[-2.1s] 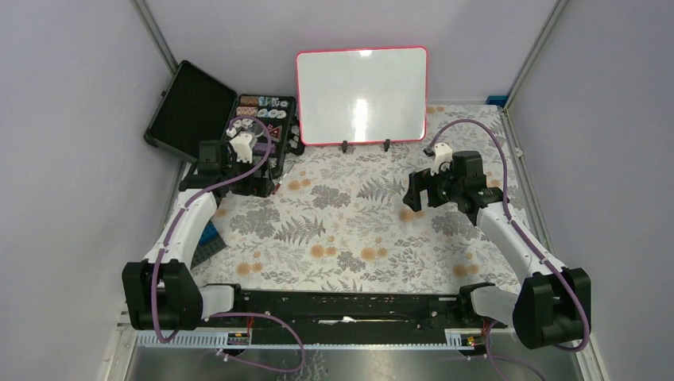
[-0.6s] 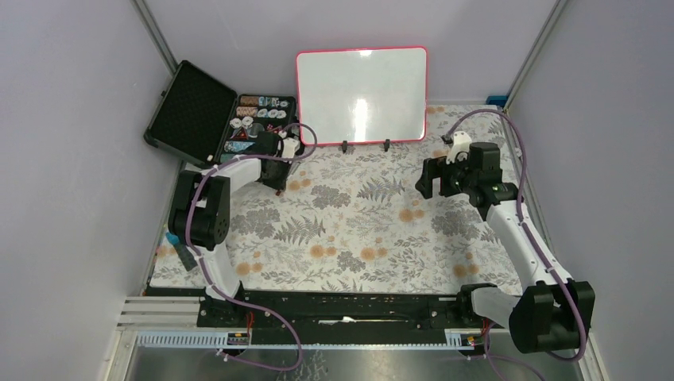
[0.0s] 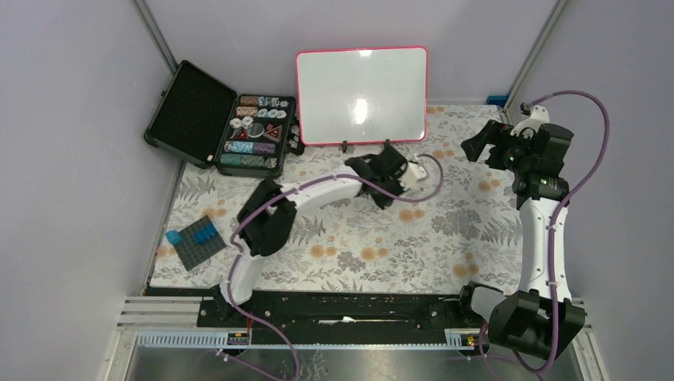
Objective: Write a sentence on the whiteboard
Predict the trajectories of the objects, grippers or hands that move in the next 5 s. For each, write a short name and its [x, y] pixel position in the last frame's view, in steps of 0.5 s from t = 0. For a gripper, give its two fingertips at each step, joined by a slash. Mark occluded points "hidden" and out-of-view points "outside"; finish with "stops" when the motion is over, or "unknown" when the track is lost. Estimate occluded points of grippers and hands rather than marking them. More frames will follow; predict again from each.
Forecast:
red-framed whiteboard: [361, 96] [361, 96] [361, 96] [361, 96] [361, 96] [361, 96] [361, 96] [364, 100] [371, 116] [368, 136] [357, 158]
robot's left gripper: [388, 202]/[389, 203] [410, 227]/[413, 232] [384, 198]/[399, 219] [314, 151]/[336, 160] [313, 144]/[336, 154] [313, 147]/[336, 156] [312, 147]/[335, 156] [305, 144]/[329, 153] [296, 140]/[321, 149] [287, 137]/[314, 145] [280, 135]/[308, 143]
robot's right gripper: [463, 143]/[490, 148] [476, 142]/[501, 151] [456, 139]/[479, 146] [398, 146]/[414, 146] [388, 142]/[400, 142] [383, 142]/[395, 141] [385, 141]/[390, 140] [387, 144]/[389, 144] [394, 163]/[396, 162] [399, 182]/[400, 182] [395, 199]/[397, 198]

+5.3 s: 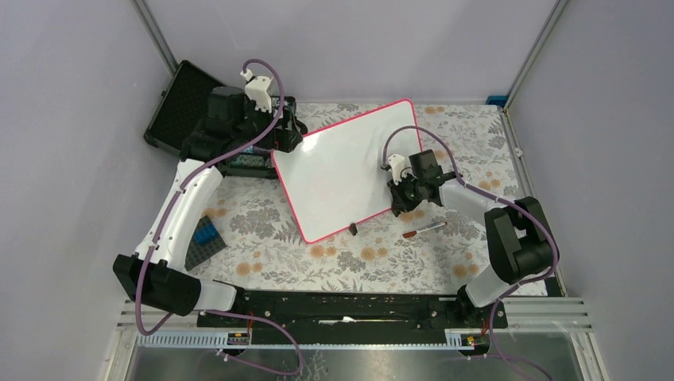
white marker pen: [424, 229] [424, 229] [424, 229] [424, 229] [424, 229] [424, 229] [421, 230] [405, 230] [388, 230] stops
red marker cap: [410, 234] [410, 234] [410, 234] [410, 234] [410, 234] [410, 234] [406, 232] [389, 227] [372, 221] stops
robot's left gripper: [273, 130]/[302, 137] [272, 131]/[301, 137] [274, 131]/[302, 139] [274, 132]/[301, 145] [292, 141]/[314, 161] [297, 145]/[318, 164] [298, 147]/[320, 164] [293, 152]/[316, 169] [331, 197]/[336, 229] [359, 224]/[351, 255] [353, 240]/[352, 242]
robot's right gripper: [394, 207]/[395, 206] [392, 216]/[393, 214] [384, 226]/[396, 209] [410, 214]/[419, 193] [422, 232]/[423, 213] [425, 236]/[424, 223] [425, 232]/[424, 230] [416, 235]/[416, 234] [387, 231]/[387, 229] [376, 246]/[376, 245] [375, 251]/[375, 248]

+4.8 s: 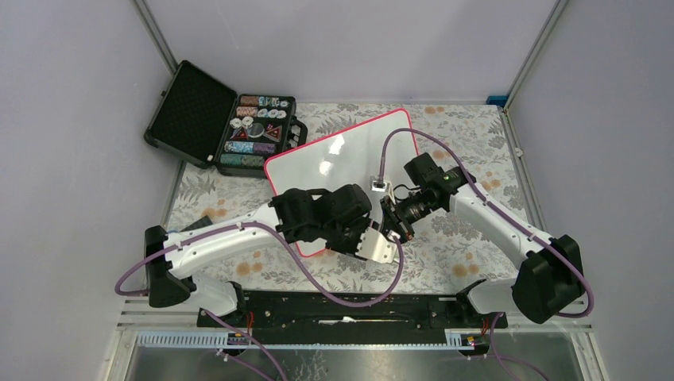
white marker pen: [390, 233] [365, 225] [354, 212] [353, 203] [353, 201] [354, 202] [354, 203] [355, 205] [356, 208] stops
red marker cap: [374, 224] [348, 222] [336, 215] [335, 208] [335, 207] [336, 207] [336, 208] [337, 210] [338, 213] stops
robot's left gripper: [356, 234]/[353, 245] [341, 226]/[341, 229] [331, 218]/[331, 220] [332, 212]/[332, 214] [333, 212]/[333, 214] [333, 213]/[334, 215] [334, 214]/[334, 216] [334, 217]/[334, 219] [335, 219]/[335, 221] [337, 221]/[337, 223] [335, 213]/[337, 227]
robot's right gripper: [375, 250]/[375, 249] [371, 244]/[373, 227] [361, 215]/[365, 199] [355, 206]/[356, 199] [354, 207]/[356, 203] [354, 206]/[356, 203] [354, 206]/[356, 203] [355, 208]/[356, 205] [354, 210]/[355, 208] stops

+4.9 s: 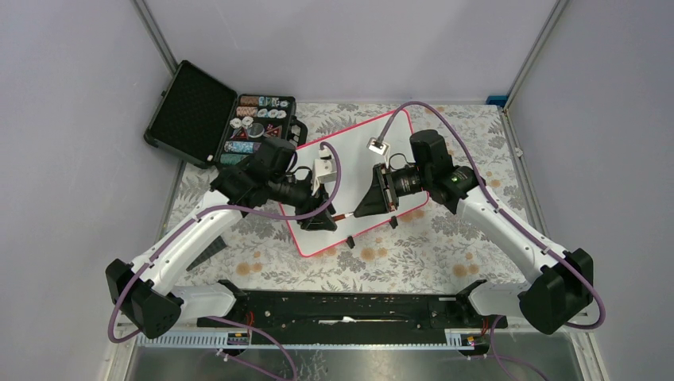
white marker pen: [356, 213] [359, 209] [372, 198] [403, 174] [434, 151] [435, 148] [434, 148] [421, 152] [405, 158] [383, 169] [357, 182]
red marker cap: [338, 218] [341, 215] [342, 213] hidden hidden hidden hidden hidden hidden [392, 263] [392, 263]
robot's left gripper: [335, 213]/[337, 227] [337, 218]/[337, 219] [333, 220]/[333, 222] [338, 244]/[338, 246] [383, 269]/[383, 270] [388, 261]/[388, 263] [389, 254]/[390, 264] [389, 222]/[395, 250] [320, 139]/[345, 161] [246, 152]/[276, 159] [245, 174]/[272, 180]
robot's right gripper: [354, 213]/[354, 213] [354, 211]/[354, 210] [366, 201]/[367, 200] [403, 168]/[404, 168] [433, 150]/[434, 150] [434, 148]/[435, 149] [433, 148]/[434, 148] [434, 148]/[435, 148] [415, 152]/[417, 152] [381, 173]/[382, 171] [355, 185]/[356, 183]

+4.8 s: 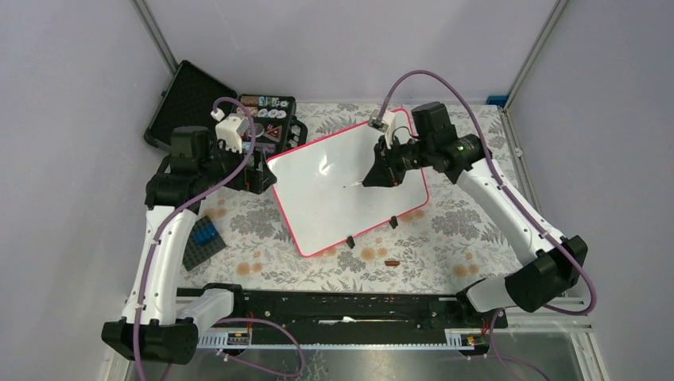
white marker pen: [364, 182] [342, 181] [322, 173] [310, 165] [306, 165] [306, 162] [302, 158] [300, 166] [303, 173] [306, 176] [309, 179]
robot's left gripper: [247, 170]/[275, 178] [251, 176]/[272, 181] [268, 172]/[273, 174] stops
robot's right gripper: [363, 182]/[364, 181] [339, 182]/[340, 180] [318, 174]/[319, 172] [305, 167]/[307, 165] [302, 165]/[303, 163] [302, 163]/[303, 161] [296, 159]/[298, 157] [294, 168]/[295, 166] [301, 175]/[302, 172] [306, 179]/[307, 177] [304, 183]/[305, 180]

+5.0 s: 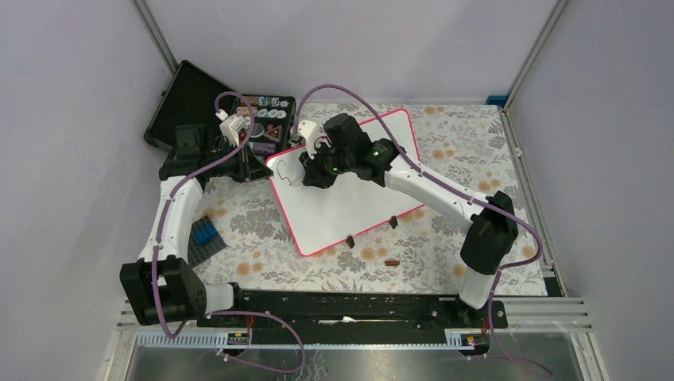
white marker pen: [310, 179] [307, 182] [308, 176] [313, 169] [315, 172] [316, 175] [316, 170] [319, 171] [321, 175] [320, 171] [322, 168]
robot's right gripper: [304, 182]/[305, 180] [297, 187]/[298, 184] [308, 172]/[309, 170] [308, 172]/[309, 169] [310, 175]/[311, 172] [311, 181]/[312, 179] [311, 172]/[312, 170] [313, 170]/[314, 167] [316, 179]/[318, 176] [315, 175]/[317, 173] [315, 169]/[316, 167]

